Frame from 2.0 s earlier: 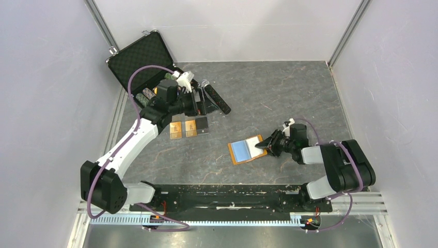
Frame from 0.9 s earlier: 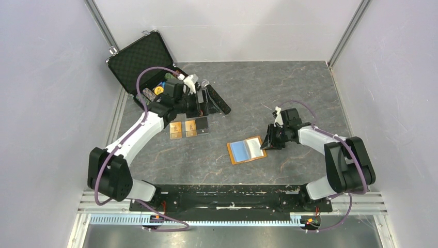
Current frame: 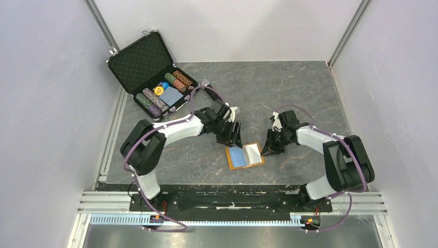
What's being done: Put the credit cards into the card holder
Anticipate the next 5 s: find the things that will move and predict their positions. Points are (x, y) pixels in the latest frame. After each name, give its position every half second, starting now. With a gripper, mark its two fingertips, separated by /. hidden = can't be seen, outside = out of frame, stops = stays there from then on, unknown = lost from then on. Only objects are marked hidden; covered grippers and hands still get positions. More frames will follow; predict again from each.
robot's left gripper: (232, 145)/(242, 147) (239, 151)/(246, 153) (234, 146)/(246, 151) (220, 119)/(233, 119) (192, 120)/(204, 116) (187, 119)/(200, 116) (193, 124)/(202, 123) (200, 125)/(200, 125) (200, 124)/(200, 124) (206, 122)/(207, 122) (197, 125)/(204, 124)
robot's right gripper: (262, 155)/(263, 155) (262, 158)/(263, 159) (263, 153)/(268, 154) (252, 138)/(260, 139) (236, 128)/(244, 128) (230, 123)/(237, 123) (220, 120)/(227, 121) (219, 119)/(226, 120) (216, 119)/(224, 120) (213, 123)/(220, 125) (211, 122)/(218, 124)

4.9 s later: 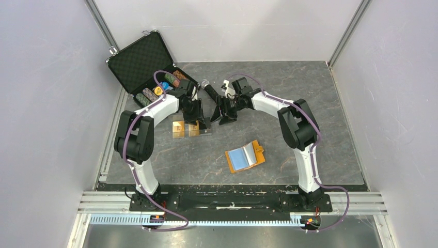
black credit card: (205, 125) (206, 126) (207, 127) (207, 126) (207, 126) (207, 126) (206, 126) (204, 126) (206, 119) (210, 113) (216, 109)
robot's left gripper: (197, 124)/(205, 122) (202, 127)/(202, 127) (202, 127)/(202, 127) (202, 127)/(204, 126) (203, 125)/(205, 125) (202, 128)/(206, 128) (203, 125)/(207, 125) (209, 122)/(211, 122) (208, 120)/(208, 120) (207, 105)/(207, 105) (214, 107)/(214, 107)
robot's right gripper: (211, 122)/(219, 124) (212, 126)/(214, 127) (213, 126)/(214, 126) (212, 126)/(214, 127) (212, 126)/(214, 126) (212, 126)/(213, 126) (212, 126)/(213, 127) (211, 127)/(213, 127) (208, 124)/(215, 126) (221, 108)/(228, 110) (222, 107)/(222, 108)

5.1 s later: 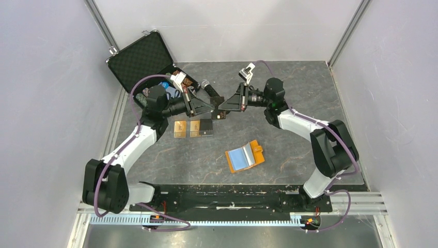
orange card holder with clear sleeves: (246, 157) (246, 157) (246, 157) (246, 157) (246, 157) (246, 158) (247, 158) (248, 158) (251, 158) (256, 157) (260, 155)
black credit card: (218, 108) (228, 127) (242, 141) (250, 148) (249, 153) (249, 156) (247, 156) (246, 157) (249, 158) (254, 157) (259, 156)
robot's left gripper: (214, 107)/(214, 107) (211, 118)/(214, 115) (226, 148)/(229, 147) (228, 157)/(229, 157) (227, 161)/(227, 161) (227, 162)/(227, 162) (227, 162)/(227, 162) (227, 162)/(227, 162) (230, 162)/(230, 162) (232, 160)/(232, 160) (235, 158)/(235, 158)
robot's right gripper: (219, 108)/(219, 108) (221, 121)/(221, 121) (246, 143)/(246, 143) (251, 151)/(251, 151) (249, 154)/(249, 154) (248, 155)/(248, 155) (246, 156)/(246, 156) (244, 157)/(244, 157) (243, 156)/(249, 156) (243, 157)/(255, 155) (245, 155)/(260, 150)

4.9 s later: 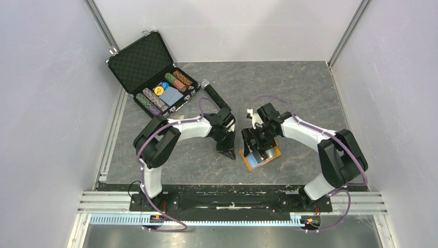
orange card holder with clear sleeves: (260, 156) (260, 155) (260, 155) (260, 154) (260, 154) (259, 154) (256, 154) (252, 156) (250, 157) stops
black credit card: (259, 156) (258, 156) (257, 156) (256, 156) (255, 155) (253, 153) (251, 152) (248, 152) stops
robot's left gripper: (235, 158)/(235, 158) (236, 157)/(236, 157) (239, 156)/(239, 156) (237, 151)/(237, 151) (236, 147)/(237, 147) (236, 147)/(238, 147) (242, 145)/(246, 144) (238, 148)/(245, 147) (240, 150)/(243, 149) (246, 149)/(247, 149) (238, 148)/(238, 148)
robot's right gripper: (245, 155)/(260, 151) (250, 155)/(265, 148) (250, 159)/(257, 156) (243, 159)/(250, 158) (259, 146)/(270, 142) (263, 154)/(272, 151) (253, 158)/(260, 157) (254, 158)/(258, 158) (255, 159)/(256, 159) (254, 159)/(255, 159) (251, 156)/(253, 155)

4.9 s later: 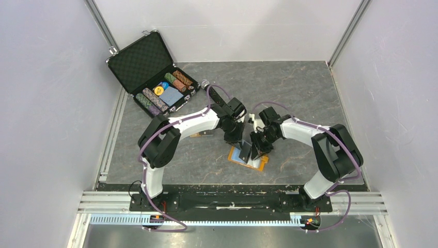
orange card holder with clear sleeves: (248, 156) (243, 155) (238, 153) (237, 153) (238, 154) (240, 155) stops
robot's left gripper: (241, 148)/(241, 148) (234, 147)/(238, 147) (244, 149)/(249, 149) (251, 150)/(258, 150) (254, 157)/(261, 157) (249, 150)/(258, 150) (234, 141)/(242, 141) (223, 150)/(230, 151) (221, 159)/(226, 159) (220, 135)/(229, 134) (199, 122)/(208, 118)
robot's right gripper: (252, 158)/(254, 158) (251, 155)/(253, 154) (253, 153)/(255, 153) (258, 145)/(261, 145) (259, 137)/(262, 137) (252, 135)/(255, 135) (247, 151)/(250, 151) (249, 153)/(252, 152) (247, 146)/(250, 145) (238, 128)/(244, 126) (218, 123)/(225, 122)

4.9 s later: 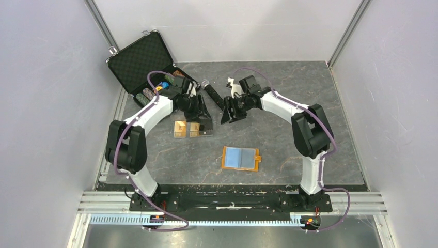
clear tray of cards: (193, 128) (193, 128) (193, 128) (195, 128) (196, 128) (197, 128) (199, 128) stops
black credit card: (206, 127) (206, 127) (206, 127) (208, 127) (209, 127) (211, 127) (213, 126) (215, 125) (215, 121) (215, 117) (221, 128)
robot's left gripper: (202, 122)/(211, 118) (197, 129)/(204, 127) (202, 128)/(202, 128) (204, 126)/(204, 126) (204, 130)/(206, 130) (206, 128)/(206, 128) (211, 125)/(212, 125) (214, 123)/(216, 123) (215, 123)/(215, 123) (211, 108)/(211, 108) (216, 128)/(216, 128)
robot's right gripper: (222, 123)/(229, 122) (217, 125)/(224, 125) (219, 128)/(226, 127) (219, 128)/(226, 128) (220, 129)/(227, 128) (220, 129)/(227, 128) (220, 128)/(227, 128) (220, 128)/(228, 128) (221, 126)/(229, 125) (229, 121)/(239, 119) (236, 135)/(246, 134)

